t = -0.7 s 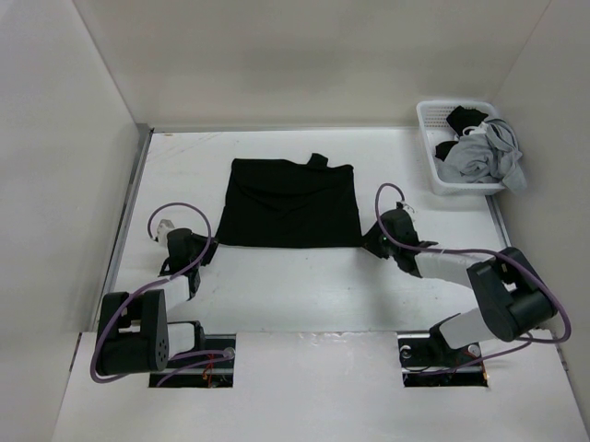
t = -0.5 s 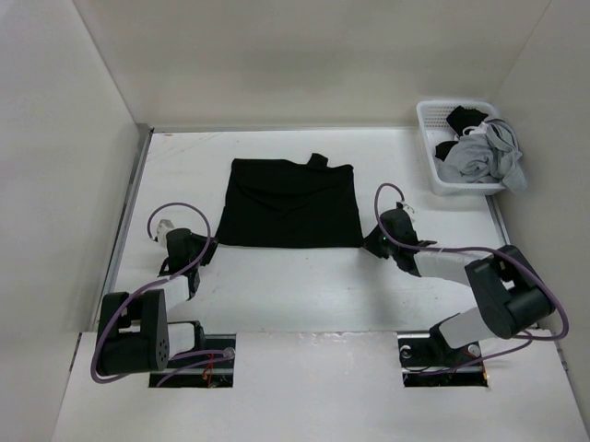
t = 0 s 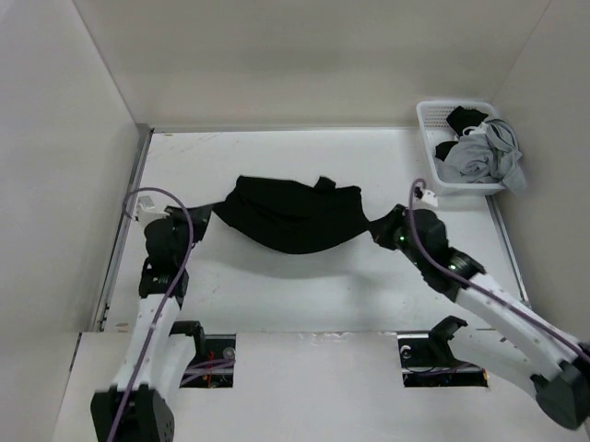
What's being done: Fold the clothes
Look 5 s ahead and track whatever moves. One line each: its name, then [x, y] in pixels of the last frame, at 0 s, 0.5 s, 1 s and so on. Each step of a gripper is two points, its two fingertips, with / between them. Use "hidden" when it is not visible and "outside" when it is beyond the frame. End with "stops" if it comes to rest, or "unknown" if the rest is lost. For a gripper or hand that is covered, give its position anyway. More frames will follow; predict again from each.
black tank top: [292, 214] [294, 242] [295, 247] [296, 219] [294, 212] [293, 221] [295, 223] [306, 225] [317, 226] [303, 226] [299, 226]
robot's left gripper: [208, 206]/[209, 204] [173, 175]/[174, 174] [214, 200]/[215, 198] [218, 164]/[219, 162] [216, 203]/[216, 201] [213, 232]/[214, 230] [205, 235]/[209, 228] [242, 223]/[247, 218] [272, 227]/[278, 223] [244, 222]/[249, 218] [232, 228]/[237, 222]
robot's right gripper: [368, 223]/[368, 223] [426, 198]/[426, 198] [373, 205]/[373, 205] [367, 164]/[367, 164] [373, 198]/[373, 198] [371, 236]/[371, 236] [364, 229]/[374, 236] [365, 230]/[365, 230] [380, 199]/[380, 199] [295, 203]/[295, 203] [275, 224]/[281, 223]

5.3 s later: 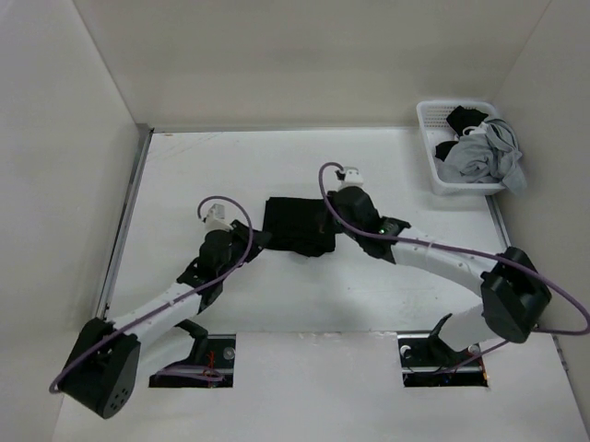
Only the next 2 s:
robot's left gripper: [265, 236]/[269, 233] [273, 228]/[277, 226] [256, 238]/[259, 235] [242, 235]/[248, 230] [226, 234]/[243, 224]
robot's right gripper: [315, 216]/[315, 216] [326, 209]/[326, 209] [311, 216]/[311, 216] [312, 198]/[317, 200] [372, 195]/[382, 201]

